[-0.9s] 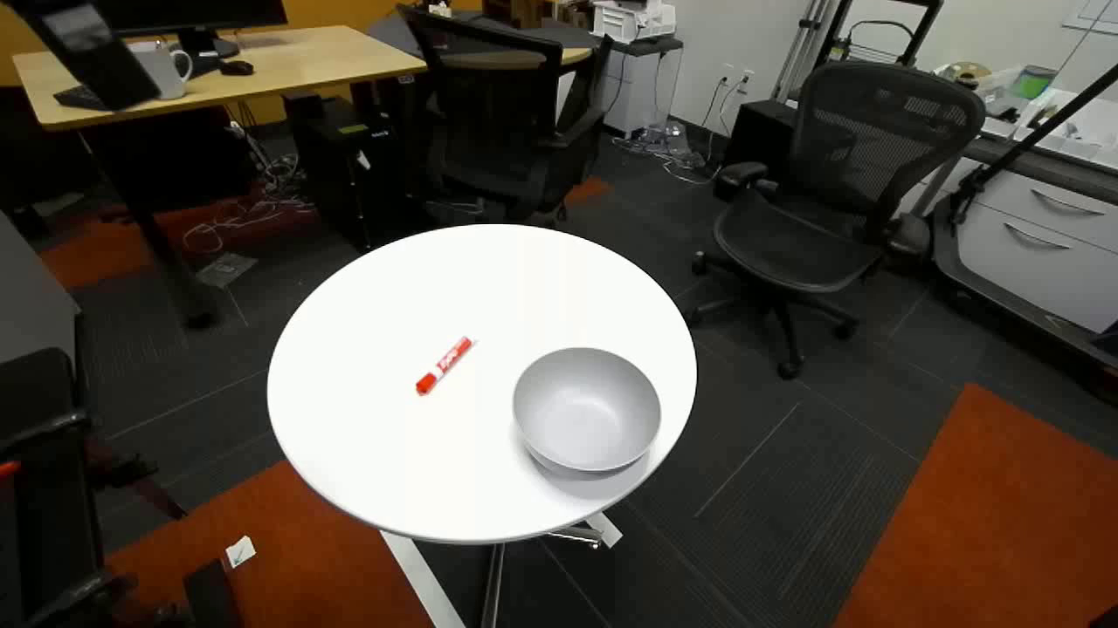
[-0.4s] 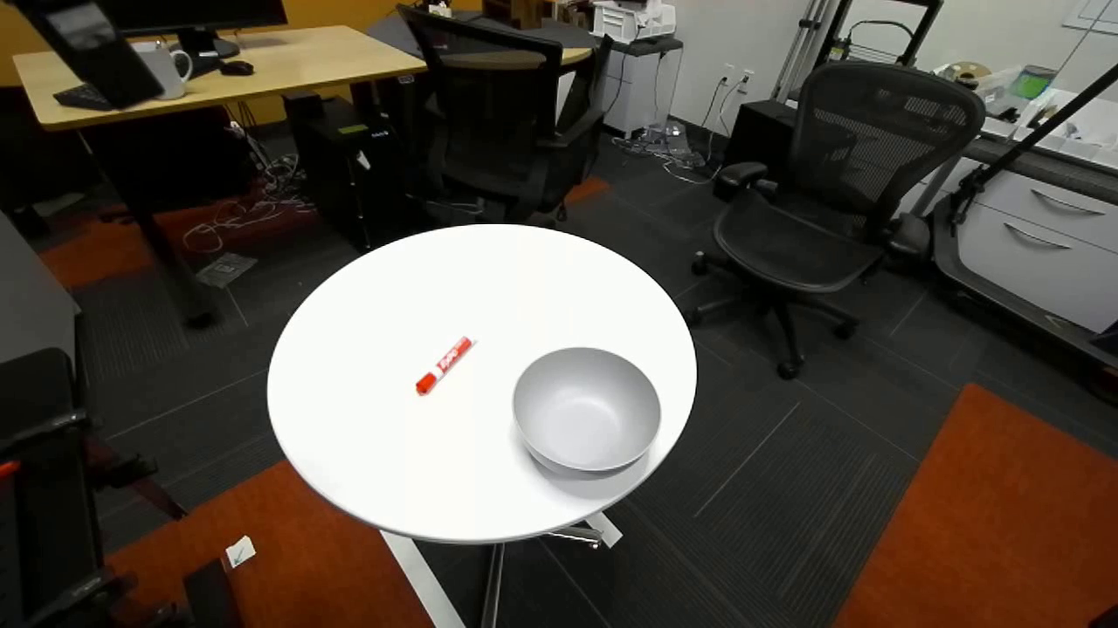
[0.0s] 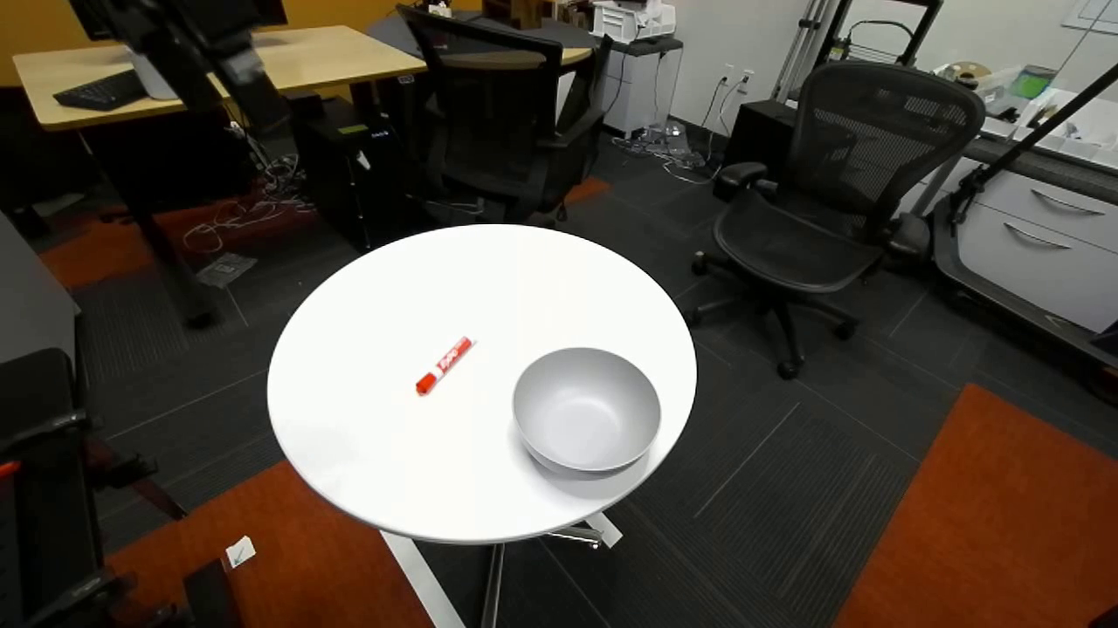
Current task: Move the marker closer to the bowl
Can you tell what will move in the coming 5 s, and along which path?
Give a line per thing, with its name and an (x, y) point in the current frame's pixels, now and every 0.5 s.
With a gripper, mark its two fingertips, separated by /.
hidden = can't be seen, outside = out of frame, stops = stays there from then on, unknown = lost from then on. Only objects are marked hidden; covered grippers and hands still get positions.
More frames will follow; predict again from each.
red marker: (444, 366) (444, 366) (444, 366) (444, 366) (444, 366) (444, 366) (454, 376) (469, 392) (482, 412) (480, 420) (478, 429)
gripper: (280, 117)/(216, 104) (394, 236)/(326, 219) (461, 303)/(400, 285) (472, 335)/(416, 316) (465, 352)/(412, 332) (461, 364)/(415, 346) (458, 363)/(441, 356) (464, 369)/(452, 364) (501, 409)/(490, 402) (491, 416)/(481, 407) (496, 428)/(475, 404)

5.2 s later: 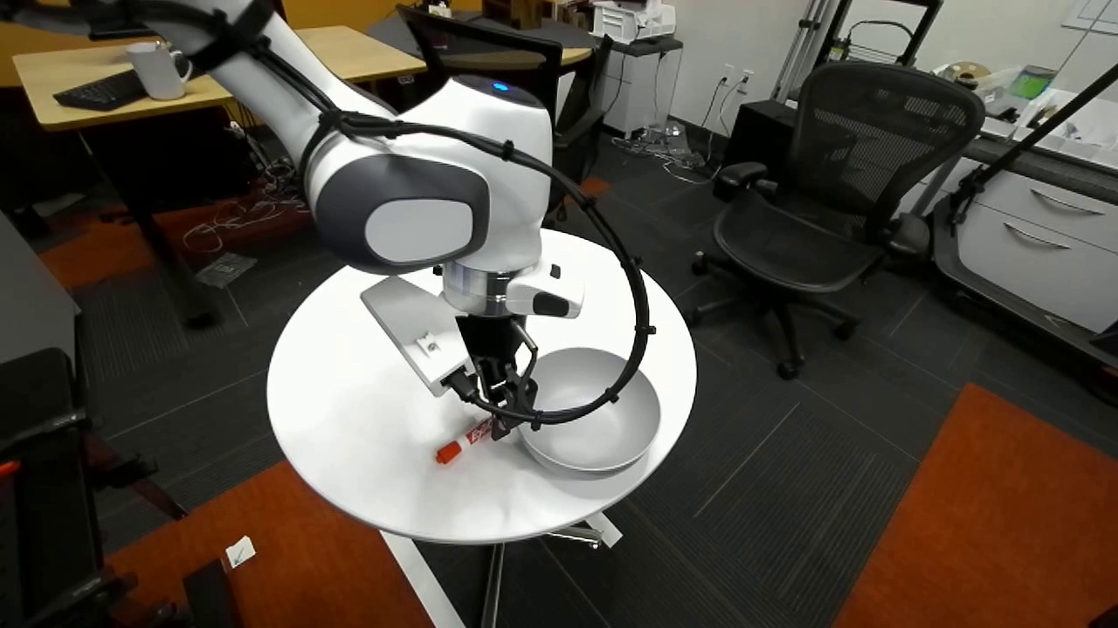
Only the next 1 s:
gripper: (501, 432)/(471, 398) (500, 417)/(459, 372) (471, 373)/(430, 328)

